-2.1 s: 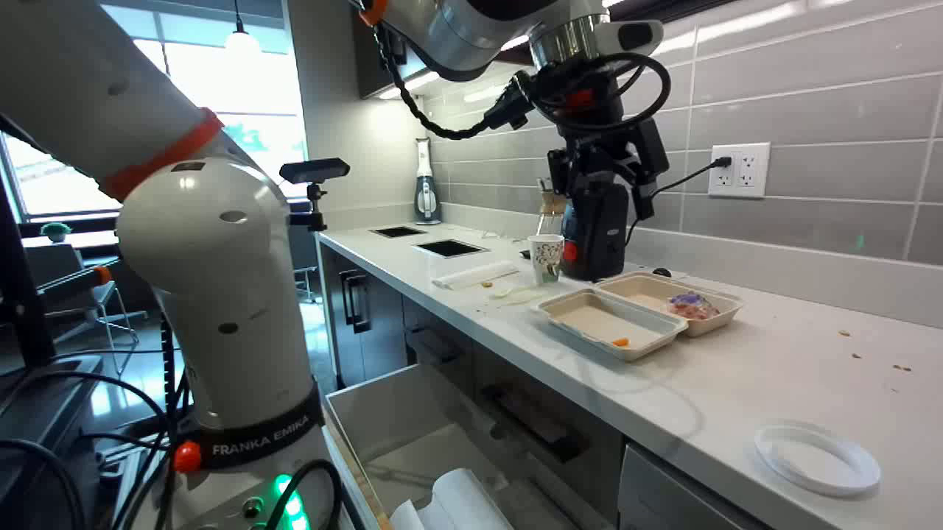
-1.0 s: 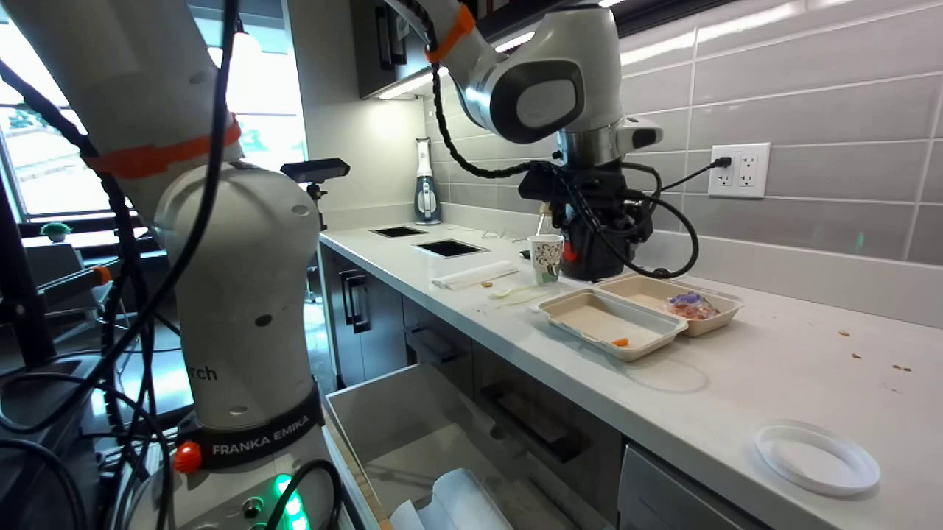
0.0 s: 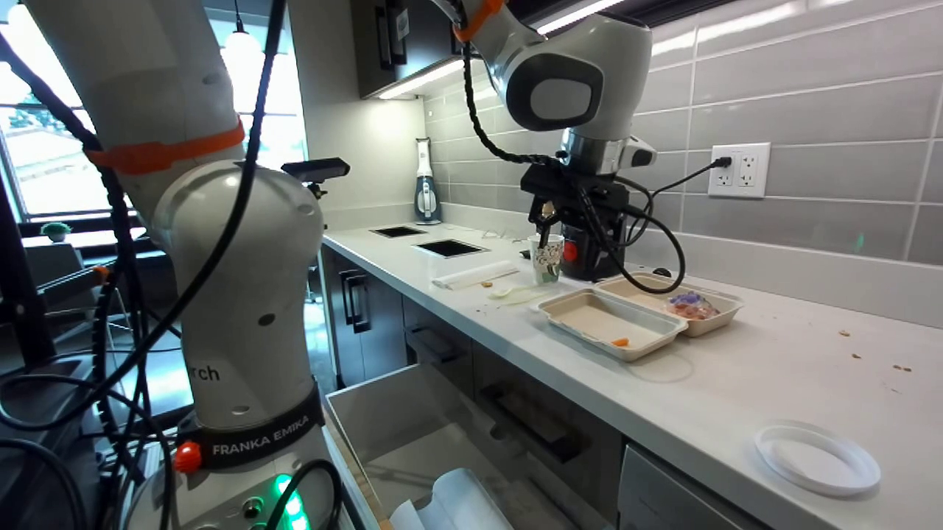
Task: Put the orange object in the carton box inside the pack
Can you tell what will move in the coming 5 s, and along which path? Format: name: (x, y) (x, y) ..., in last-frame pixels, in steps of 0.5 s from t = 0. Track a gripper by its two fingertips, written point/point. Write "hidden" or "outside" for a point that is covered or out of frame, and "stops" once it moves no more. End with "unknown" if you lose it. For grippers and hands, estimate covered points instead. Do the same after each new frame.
gripper: (592, 266)/(544, 248) (598, 278)/(547, 262) (603, 286)/(551, 271) (614, 297)/(562, 285) (623, 310)/(576, 297) (627, 321)/(581, 306) (632, 332)/(588, 316) (635, 336)/(595, 321) (626, 340)/(607, 333) (627, 345)/(607, 337) (620, 343)/(615, 341)

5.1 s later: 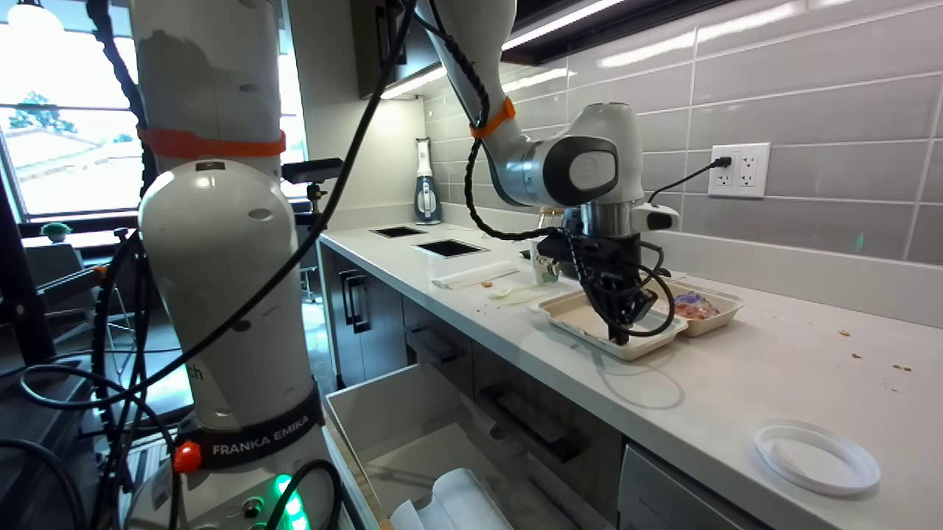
small orange piece: (617, 342) (646, 310) (663, 289) (663, 287) (667, 292) (672, 297) (678, 302) (685, 305) (689, 307) stops
gripper: (622, 342)/(616, 339) (654, 310)/(648, 309) (672, 287)/(666, 286) (670, 286)/(664, 285) (672, 289)/(666, 288) (678, 295)/(672, 293) (686, 300)/(679, 298) (693, 301)/(686, 299) (695, 302)/(688, 300) (704, 302)/(685, 297) (694, 286)/(693, 286)

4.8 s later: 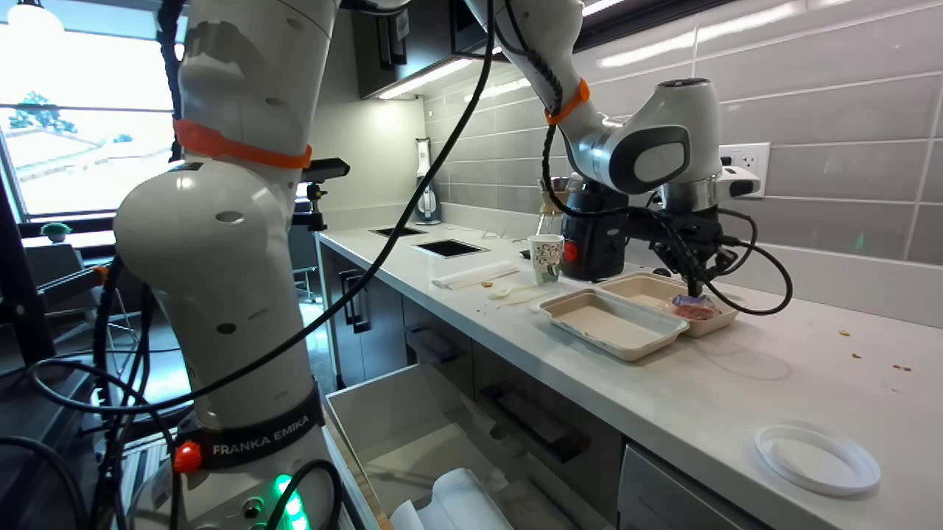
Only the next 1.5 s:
gripper: (696, 295)/(695, 295) (679, 271)/(678, 271) (658, 261)/(631, 254) (659, 250)/(611, 241)

